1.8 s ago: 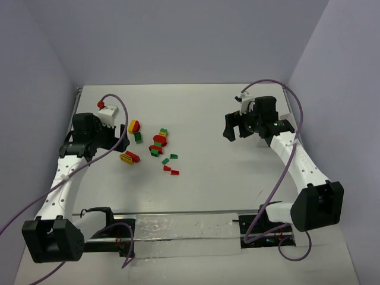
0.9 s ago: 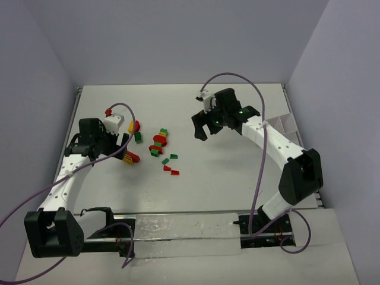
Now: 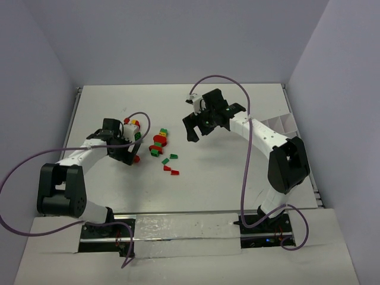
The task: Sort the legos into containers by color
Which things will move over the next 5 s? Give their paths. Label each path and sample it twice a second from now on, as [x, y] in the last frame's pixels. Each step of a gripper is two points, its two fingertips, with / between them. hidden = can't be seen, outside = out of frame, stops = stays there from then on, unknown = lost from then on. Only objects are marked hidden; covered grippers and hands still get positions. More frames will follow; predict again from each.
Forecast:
long red brick: [132, 157] [132, 157] [136, 156] [153, 149] [170, 145] [175, 149] [178, 152] [191, 147] [226, 133] [260, 119] [284, 111]
robot's left gripper: [116, 155]/[133, 162] [119, 156]/[134, 163] [121, 156]/[133, 162] [142, 138]/[152, 149] [161, 138]/[169, 152] [165, 141]/[172, 155] [167, 143]/[174, 157] [167, 145]/[174, 159] [159, 147]/[166, 161] [157, 139]/[166, 151] [156, 137]/[166, 148]
robot's right gripper: [188, 139]/[201, 129] [188, 140]/[201, 130] [188, 140]/[201, 130] [179, 140]/[190, 136] [172, 137]/[180, 137] [171, 141]/[177, 142] [171, 145]/[173, 146] [173, 147]/[175, 148] [193, 132]/[195, 134] [259, 98]/[267, 97] [281, 109]/[288, 107]

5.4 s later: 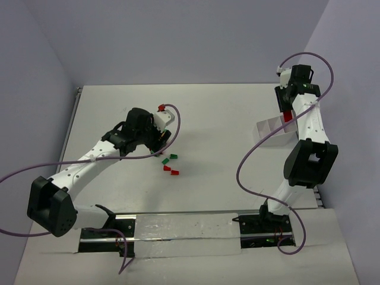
long red brick: [287, 115] [288, 119] [287, 128] hidden hidden hidden hidden hidden hidden hidden hidden
yellow brick with black stripes: [163, 135] [163, 135] [163, 135] [168, 132] [171, 128] [168, 126] [166, 125] [165, 124] [181, 119] [231, 116] [276, 120]
robot's left gripper: [156, 133]/[166, 144] [156, 133]/[166, 143] [156, 133]/[166, 144] [160, 130]/[170, 139] [169, 127]/[173, 127] [171, 131]/[169, 123] [169, 129]/[165, 119] [169, 128]/[164, 118] [168, 129]/[162, 116] [148, 106]/[160, 103] [141, 116]/[157, 115]
robot's right gripper: [283, 110]/[290, 108] [283, 114]/[290, 112] [280, 117]/[295, 113] [267, 106]/[283, 103] [208, 117]/[219, 110] [181, 125]/[188, 112] [169, 130]/[174, 114] [163, 128]/[166, 115] [163, 123]/[164, 118] [240, 114]/[244, 111] [275, 120]/[279, 118]

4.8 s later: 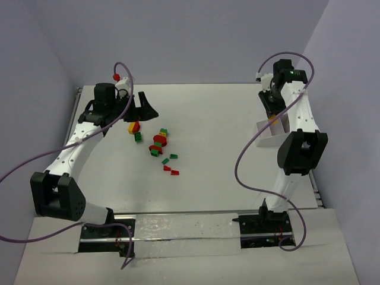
yellow brick with black stripes: [273, 119] [279, 122] [276, 127] [274, 132] [274, 132] [274, 132] [274, 132] [274, 132] hidden hidden hidden
rounded red brick: [136, 126] [136, 126] [136, 126] [136, 126] [136, 126] [136, 126] [136, 126] [136, 126] [137, 126] [137, 126] [141, 119]
plain yellow brick: [132, 126] [132, 126] [132, 126] [132, 126] [132, 126] [132, 126] [132, 126] [134, 126] [135, 126] [135, 125] [138, 119]
robot's left gripper: [143, 115]/[158, 114] [140, 118]/[156, 117] [140, 119]/[156, 117] [139, 119]/[155, 118] [117, 121]/[133, 123] [121, 123]/[137, 126] [129, 124]/[140, 126] [132, 128]/[141, 130] [131, 122]/[141, 124] [132, 123]/[139, 125] [135, 120]/[141, 121]
robot's right gripper: [269, 117]/[273, 115] [275, 121]/[280, 120] [272, 127]/[277, 125] [268, 127]/[280, 123] [253, 110]/[271, 103] [233, 116]/[249, 111] [215, 104]/[228, 103] [202, 105]/[213, 106] [201, 107]/[213, 107] [201, 107]/[213, 107] [199, 109]/[210, 109]

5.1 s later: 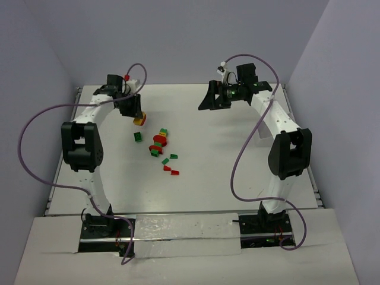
rounded red brick: [142, 118] [157, 107] [163, 114] [169, 118] [174, 114] [202, 106] [265, 122] [293, 119] [292, 121] [288, 122] hidden
plain yellow brick: [138, 118] [152, 107] [157, 113] [163, 117] [161, 113] [147, 107] [153, 108] [154, 112] stops
robot's left gripper: [137, 117]/[143, 117] [152, 105]/[152, 104] [159, 112]/[158, 112] [164, 113]/[163, 114] [164, 111]/[163, 111] [147, 105]/[148, 105] [152, 107]/[157, 108] stops
robot's right gripper: [198, 108]/[209, 109] [186, 110]/[190, 106] [174, 110]/[175, 108] [168, 116]/[168, 114] [167, 117]/[167, 116] [200, 109]/[202, 107] [268, 122]/[275, 120] [291, 120]/[298, 117] [290, 122]/[297, 119] [285, 123]/[292, 120] [282, 124]/[297, 118]

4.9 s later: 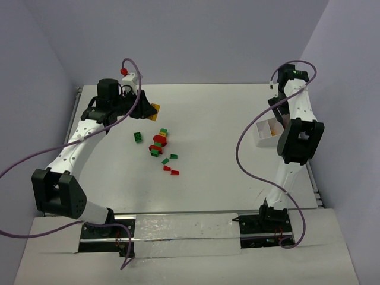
plain yellow brick: [154, 112] [159, 113] [163, 117] [164, 118] [172, 126] [173, 127] [172, 127] [173, 127] [211, 123] hidden hidden
robot's left gripper: [151, 110]/[157, 111] [158, 111]/[162, 112] [166, 121]/[166, 119] [166, 116]/[165, 112] [173, 126]/[175, 122] [174, 125]/[177, 122] [175, 125]/[177, 122] [173, 127]/[178, 120] [151, 115]/[160, 110] [152, 119]/[161, 116] [153, 121]/[162, 117]
robot's right gripper: [283, 124]/[297, 119] [256, 106]/[270, 100] [207, 107]/[218, 95] [185, 119]/[189, 100] [174, 132]/[176, 109] [174, 135]/[176, 115] [173, 136]/[176, 117] [173, 134]/[176, 119] [223, 129]/[225, 115] [276, 122]/[276, 108] [281, 127]/[278, 114]

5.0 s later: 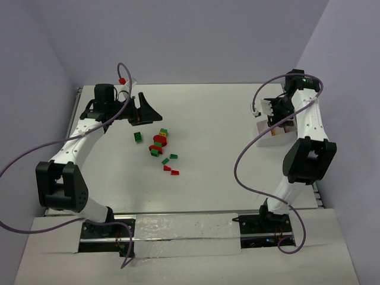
green, red and yellow brick stack: [159, 142] [159, 142] [159, 142] [159, 142] [159, 142] [159, 142] [159, 142] [159, 142] [159, 142] [161, 138] [166, 129]
robot's left gripper: [153, 121]/[162, 117] [153, 121]/[162, 117] [154, 122]/[163, 118] [154, 122]/[163, 118] [148, 121]/[160, 119] [135, 118]/[151, 122] [148, 125]/[161, 128] [153, 126]/[166, 129] [160, 129]/[169, 132] [161, 131]/[168, 133] [169, 118]/[175, 119]
robot's right gripper: [281, 126]/[278, 113] [279, 130]/[275, 117] [277, 131]/[273, 118] [278, 133]/[273, 116] [270, 118]/[268, 100] [238, 116]/[247, 99] [233, 129]/[244, 115] [231, 131]/[243, 117] [231, 133]/[242, 119] [230, 133]/[241, 120] [219, 124]/[230, 114]

